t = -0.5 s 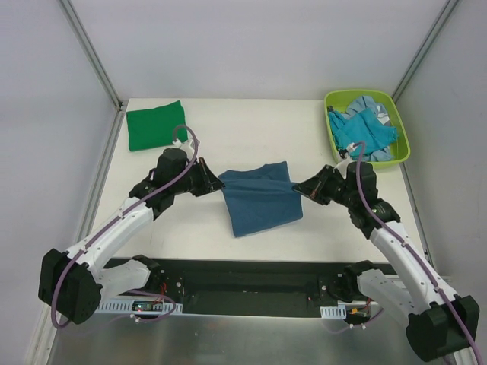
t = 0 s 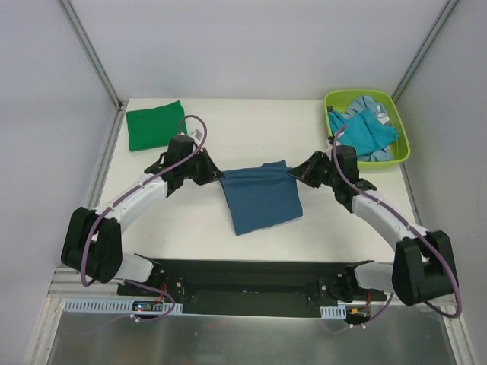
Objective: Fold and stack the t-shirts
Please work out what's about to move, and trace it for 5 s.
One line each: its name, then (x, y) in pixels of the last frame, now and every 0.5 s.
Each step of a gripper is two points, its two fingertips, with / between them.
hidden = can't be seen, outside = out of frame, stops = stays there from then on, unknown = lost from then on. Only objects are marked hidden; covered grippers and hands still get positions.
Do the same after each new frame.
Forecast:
dark blue t-shirt: (261, 197) (261, 194) (260, 191) (260, 189) (259, 187) (255, 197) (253, 201) (254, 199) (254, 200) (253, 197) (226, 174)
robot's left gripper: (222, 175)/(223, 175) (220, 172)/(220, 172) (207, 175)/(226, 165) (224, 173)/(243, 164) (227, 171)/(245, 161) (227, 173)/(246, 167) (217, 181)/(237, 176) (213, 193)/(232, 190) (226, 198)/(237, 197) (230, 195)/(231, 195) (206, 164)/(207, 164)
robot's right gripper: (290, 172)/(290, 172) (281, 166)/(281, 166) (276, 152)/(290, 164) (267, 151)/(283, 159) (263, 156)/(278, 167) (267, 181)/(285, 192) (267, 179)/(286, 188) (267, 178)/(286, 187) (282, 176)/(300, 185) (302, 186)/(320, 194) (313, 183)/(330, 193)

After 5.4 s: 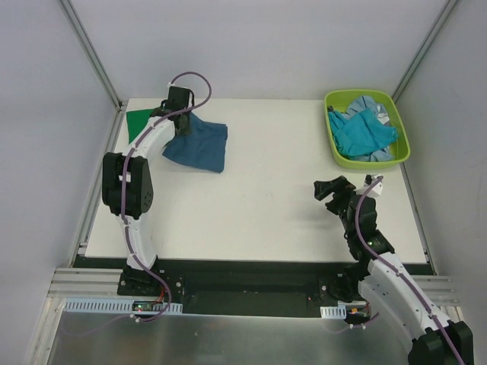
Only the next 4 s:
dark blue t-shirt: (196, 142) (187, 115) (184, 105) (182, 101) (177, 103) (170, 110) (162, 118) (157, 126) (157, 126)
robot's left gripper: (181, 133)/(182, 133) (175, 102)/(176, 102) (171, 91)/(172, 91) (169, 91)/(170, 91) (167, 86)/(168, 86) (156, 95)/(157, 95) (144, 108)/(145, 108) (122, 119)/(146, 119) (144, 110)/(170, 105)
robot's right gripper: (316, 182)/(334, 193) (313, 188)/(332, 198) (322, 184)/(343, 194) (325, 189)/(347, 199) (326, 189)/(348, 199) (326, 191)/(349, 201) (327, 191)/(350, 201) (327, 191)/(350, 201) (329, 187)/(352, 198)

